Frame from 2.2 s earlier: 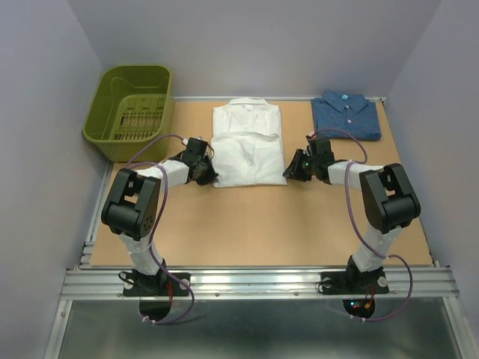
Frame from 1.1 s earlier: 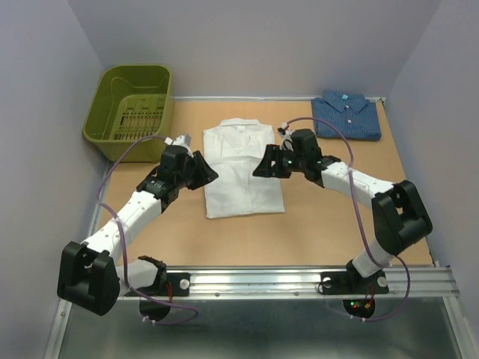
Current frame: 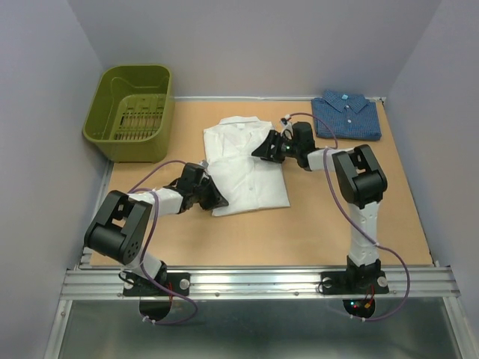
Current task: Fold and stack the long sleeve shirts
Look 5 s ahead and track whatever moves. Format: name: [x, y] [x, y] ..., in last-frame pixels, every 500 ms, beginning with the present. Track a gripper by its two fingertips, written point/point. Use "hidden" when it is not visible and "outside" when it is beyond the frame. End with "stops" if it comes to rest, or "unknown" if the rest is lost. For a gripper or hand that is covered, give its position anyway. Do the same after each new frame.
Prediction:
robot's left gripper: [227, 203]/[227, 203] [224, 201]/[225, 200] [231, 161]/[231, 161] [225, 163]/[225, 163] [221, 164]/[221, 164] [224, 156]/[226, 155] [218, 186]/[218, 186] [217, 193]/[218, 193] [216, 210]/[216, 210] [197, 179]/[211, 176] [207, 142]/[229, 144]
robot's right gripper: [252, 153]/[260, 156] [259, 142]/[267, 145] [259, 151]/[266, 153] [259, 180]/[266, 183] [265, 182]/[272, 185] [268, 179]/[276, 181] [272, 181]/[280, 183] [273, 183]/[281, 185] [273, 183]/[282, 185] [276, 188]/[285, 191] [272, 202]/[281, 209]

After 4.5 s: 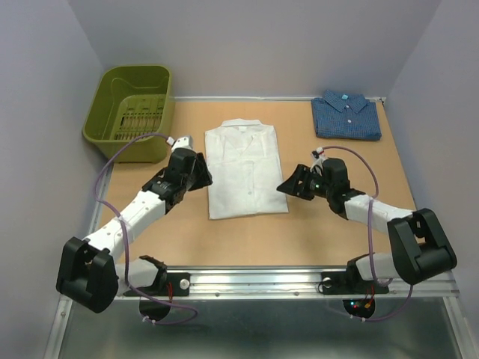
white long sleeve shirt: [244, 171] [244, 171] [244, 171] [248, 171] [256, 179] [257, 183] [255, 184] [253, 184] stops
robot's left gripper: [197, 179]/[211, 176] [207, 142]/[230, 144] [217, 145]/[237, 149] [216, 154]/[235, 153] [225, 196]/[243, 190] [212, 192]/[230, 185] [203, 198]/[210, 195] [194, 198]/[206, 193] [243, 183]/[262, 190] [290, 199]/[303, 213] [296, 210]/[304, 224]
robot's right gripper: [276, 188]/[285, 191] [272, 202]/[281, 209] [271, 205]/[278, 216] [278, 204]/[278, 204] [302, 170]/[302, 170] [289, 154]/[298, 158] [287, 194]/[295, 197] [293, 189]/[305, 193] [304, 188]/[324, 197] [324, 184]/[345, 197] [327, 185]/[348, 198]

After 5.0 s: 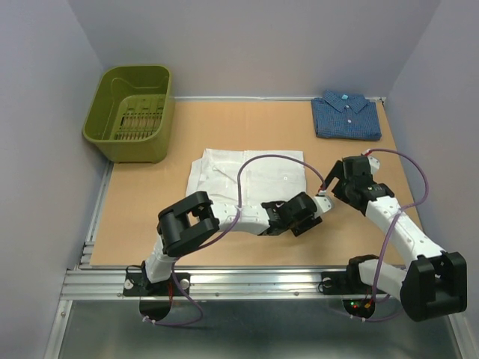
white long sleeve shirt: [249, 185] [250, 186] [250, 187] [253, 190] [255, 194] [262, 192] [270, 186] [270, 187] [260, 189] stops
robot's left gripper: [296, 210]/[304, 224] [299, 216]/[299, 216] [303, 211]/[303, 211] [304, 211]/[304, 211] [301, 205]/[307, 212] [229, 173]/[243, 174] [221, 200]/[233, 195] [234, 198]/[234, 198] [233, 201]/[233, 201] stops
robot's right gripper: [327, 185]/[348, 198] [323, 187]/[344, 201] [300, 184]/[316, 197] [287, 181]/[295, 188] [291, 187]/[291, 187] [307, 166]/[307, 166] [302, 150]/[302, 150] [294, 152]/[294, 152] [261, 173]/[261, 173] [247, 188]/[251, 184] [236, 191]/[244, 184]

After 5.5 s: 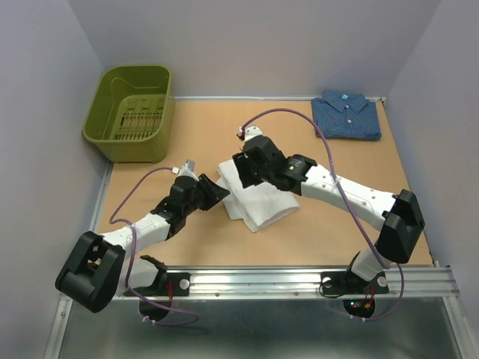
robot's left gripper: [223, 196]/[229, 192] [224, 209]/[229, 205] [232, 206]/[232, 206] [233, 206]/[233, 206] [233, 206]/[233, 206] [219, 190]/[233, 183] [267, 197]/[272, 197] [249, 225]/[249, 225] [248, 227]/[248, 227] stops
robot's right gripper: [240, 177]/[253, 171] [244, 210]/[257, 200] [252, 210]/[255, 208] [252, 208]/[252, 208] [245, 216]/[252, 211] [258, 185]/[276, 179] [282, 183]/[296, 184] [272, 188]/[284, 189] [268, 210]/[277, 213] [271, 208]/[278, 211] [274, 220]/[280, 224]

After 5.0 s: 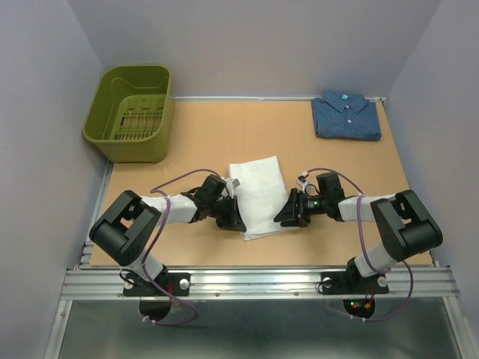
white long sleeve shirt: [261, 198] [261, 198] [261, 198] [261, 198] [261, 198] [261, 198] [260, 198] [254, 196] [248, 193] stops
robot's left gripper: [246, 229]/[246, 229] [253, 192]/[253, 192] [249, 196]/[249, 196] [247, 165]/[247, 165] [241, 168]/[241, 168] [238, 159]/[238, 159] [236, 187]/[237, 186] [232, 199]/[233, 198] [240, 174]/[242, 174] [222, 161]/[234, 157] [203, 199]/[216, 192]
robot's right gripper: [274, 220]/[280, 224] [267, 183]/[273, 186] [265, 189]/[271, 194] [260, 161]/[266, 165] [260, 158]/[265, 163] [266, 153]/[270, 158] [280, 184]/[287, 187] [289, 208]/[296, 210] [262, 232]/[266, 232] [234, 218]/[248, 216] [279, 177]/[294, 179]

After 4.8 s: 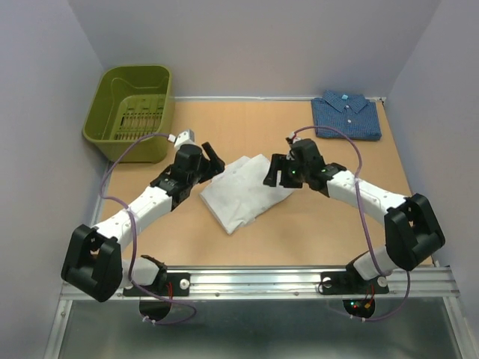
white long sleeve shirt: [245, 192] [245, 192] [240, 189] stops
robot's left gripper: [207, 171]/[223, 164] [205, 204]/[212, 200] [202, 184]/[202, 184] [185, 170]/[206, 164] [174, 169]/[198, 167] [223, 187]/[246, 195] [266, 206]/[280, 225] [264, 209]/[272, 224] [267, 216]/[267, 216] stops
robot's right gripper: [263, 183]/[278, 184] [279, 188]/[292, 190] [278, 207]/[278, 207] [276, 193]/[294, 197] [296, 180]/[318, 185] [303, 177]/[326, 183] [307, 177]/[329, 185] [307, 177]/[330, 185] [293, 191]/[314, 199] [277, 187]/[294, 199] [258, 183]/[269, 195]

